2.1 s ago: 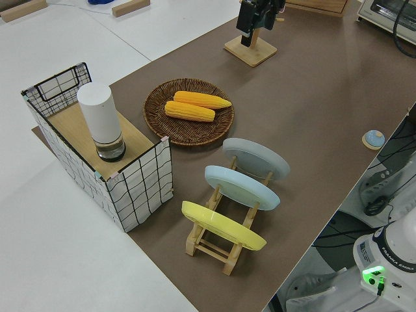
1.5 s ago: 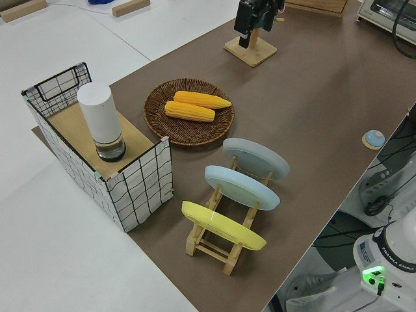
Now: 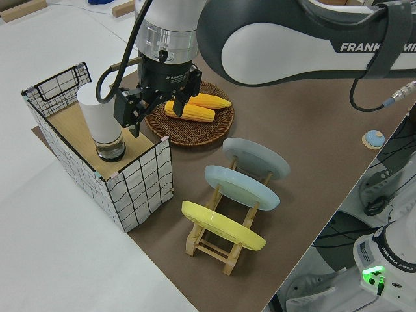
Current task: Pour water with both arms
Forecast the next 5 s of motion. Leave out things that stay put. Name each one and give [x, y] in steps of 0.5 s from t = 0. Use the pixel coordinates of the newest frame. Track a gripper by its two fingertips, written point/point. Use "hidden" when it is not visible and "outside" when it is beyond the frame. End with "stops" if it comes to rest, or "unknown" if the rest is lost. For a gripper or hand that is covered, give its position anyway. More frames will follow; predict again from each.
white and clear water bottle: [102, 122] [102, 122] [102, 122] [102, 122] [102, 122] [102, 122] [101, 121] [99, 117] [96, 114] [111, 90] [125, 65]
robot's left gripper: [179, 113]/[139, 131] [150, 119]/[108, 140] [127, 105]/[87, 129] [121, 113]/[85, 137] [120, 114]/[84, 138] [118, 117]/[83, 141] [111, 121]/[87, 138] [110, 120]/[88, 137] [108, 112]/[86, 129] [112, 90]/[90, 108] [138, 60]/[117, 79]
robot's right gripper: outside/[290, 0] outside outside outside outside outside outside outside outside outside outside

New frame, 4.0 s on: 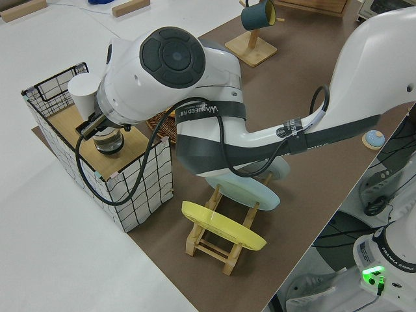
white and clear water bottle: [96, 114] [111, 90] [125, 65] [149, 50] [192, 52] [236, 55] [261, 59] [276, 66] [292, 72] [303, 75] [312, 78]
pink mug: hidden hidden hidden [336, 14] [322, 36] [308, 58] [300, 71] [294, 81] [288, 90] stops
robot's left gripper: [108, 112]/[86, 129] [112, 90]/[90, 108] [138, 60]/[117, 79] [176, 53]/[158, 72] [216, 53]/[201, 70] [249, 57]/[239, 73] [269, 61]/[259, 74] [288, 65]/[277, 77] [298, 75]/[287, 87] [307, 76]/[295, 87] [321, 74]/[309, 84]
robot's right gripper: outside outside outside [342, 17]/[341, 18] [330, 40]/[329, 40] [317, 59]/[316, 59] [311, 75]/[310, 75] [303, 90]/[301, 90] [302, 89]/[294, 90] [315, 66]/[296, 67] outside

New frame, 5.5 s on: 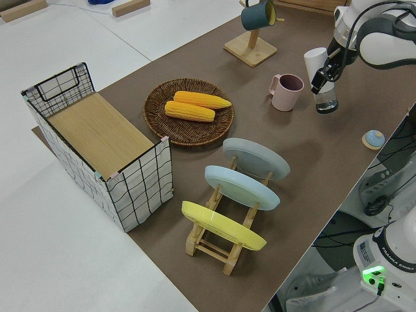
white and clear water bottle: [321, 81] [317, 85] [312, 89] [310, 92] [312, 94] [313, 91] [313, 87] [306, 86] [293, 87] [252, 69] [198, 51]
robot's left gripper: [326, 82]/[314, 92] [322, 91]/[311, 100] [316, 93]/[305, 100] [315, 97]/[304, 104] [318, 98]/[307, 104] [320, 94]/[309, 101] [316, 89]/[305, 97] [316, 89]/[305, 97] [289, 90]/[280, 100] [240, 72]/[232, 85] [198, 42]/[187, 55]

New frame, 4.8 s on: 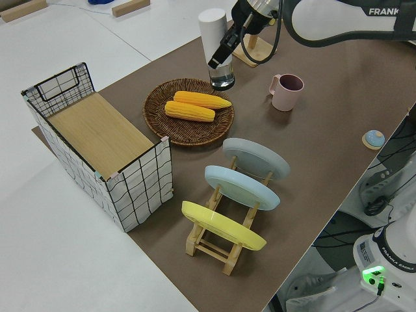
white and clear water bottle: [217, 49] [169, 53] [120, 56] [107, 71] [95, 82] [89, 93] [89, 103] [90, 106] stops
robot's left gripper: [213, 46]/[204, 59] [171, 40]/[157, 53] [133, 57]/[114, 70] [119, 73]/[97, 88] [104, 86]/[81, 101] [100, 95]/[77, 109] [101, 105]/[79, 120] [101, 107]/[80, 123] [104, 101]/[74, 123] [106, 104]/[73, 128] [113, 109]/[81, 137]

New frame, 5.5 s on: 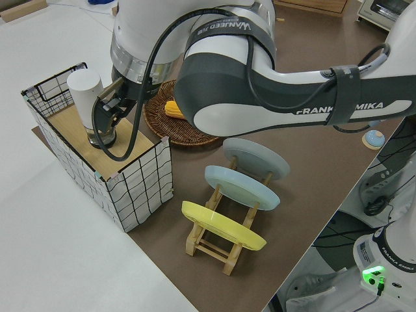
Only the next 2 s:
robot's left gripper: [137, 102]/[105, 130] [171, 97]/[141, 124] [211, 76]/[184, 100] [247, 45]/[224, 64] [279, 23]/[256, 37]

